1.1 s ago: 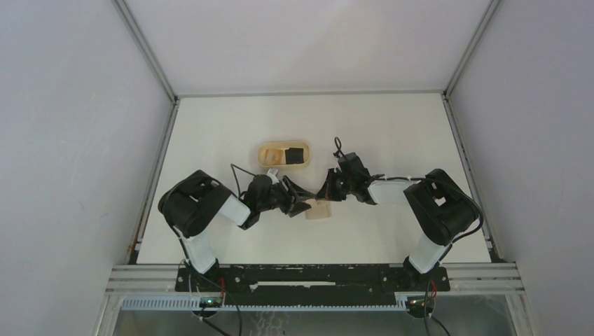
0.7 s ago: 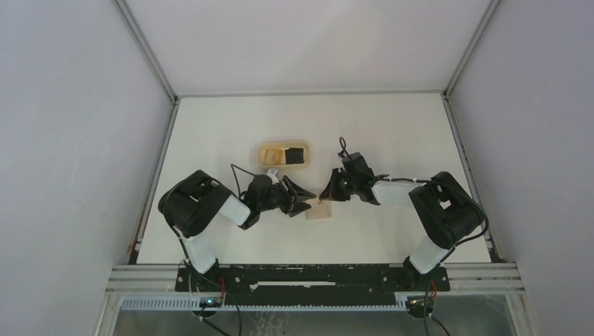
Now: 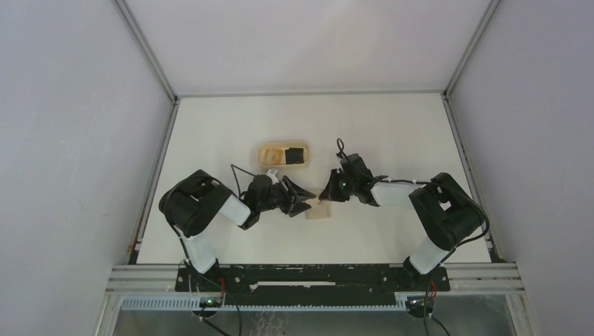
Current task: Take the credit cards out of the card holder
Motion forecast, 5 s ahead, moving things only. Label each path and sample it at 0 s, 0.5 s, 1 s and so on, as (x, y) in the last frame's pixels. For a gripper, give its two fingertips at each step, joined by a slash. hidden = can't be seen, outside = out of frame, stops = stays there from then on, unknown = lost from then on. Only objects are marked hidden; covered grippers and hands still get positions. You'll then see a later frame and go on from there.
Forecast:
tan card holder: (318, 204) (318, 204) (317, 204) (313, 205) (311, 207) hidden hidden (304, 221) (306, 225) stops
robot's left gripper: (311, 204)/(315, 195) (311, 205)/(315, 195) (311, 205)/(315, 195) (310, 201)/(313, 191) (309, 198)/(311, 188) (303, 194)/(306, 183) (296, 194)/(300, 184) (293, 195)/(297, 185) (283, 194)/(289, 184) (261, 193)/(269, 184) (256, 198)/(264, 189)
robot's right gripper: (320, 198)/(320, 198) (318, 199)/(318, 199) (317, 199)/(317, 199) (314, 201)/(314, 201) (312, 208)/(312, 208) (309, 212)/(309, 212) (307, 212)/(313, 211) (304, 220)/(325, 214) (311, 199)/(335, 195) (298, 219)/(324, 220) (294, 231)/(320, 232)

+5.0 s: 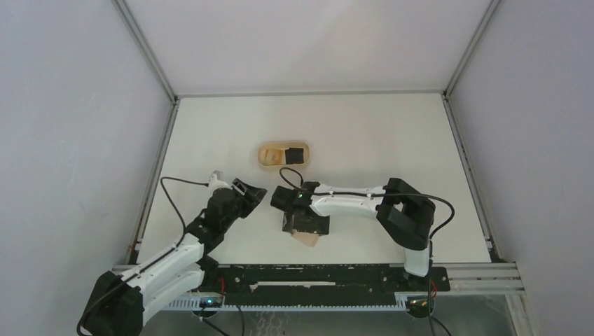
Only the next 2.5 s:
tan card holder: (307, 229) (304, 221) (304, 210) (304, 199) stops
robot's left gripper: (256, 199)/(264, 190) (255, 202)/(264, 193) (254, 205)/(265, 195) (238, 181)/(257, 172) (207, 171)/(229, 161) (205, 170)/(227, 159)
robot's right gripper: (295, 231)/(320, 233) (294, 226)/(315, 223) (287, 185)/(308, 176) (330, 155)/(355, 154) (352, 162)/(378, 167) (350, 162)/(376, 166)

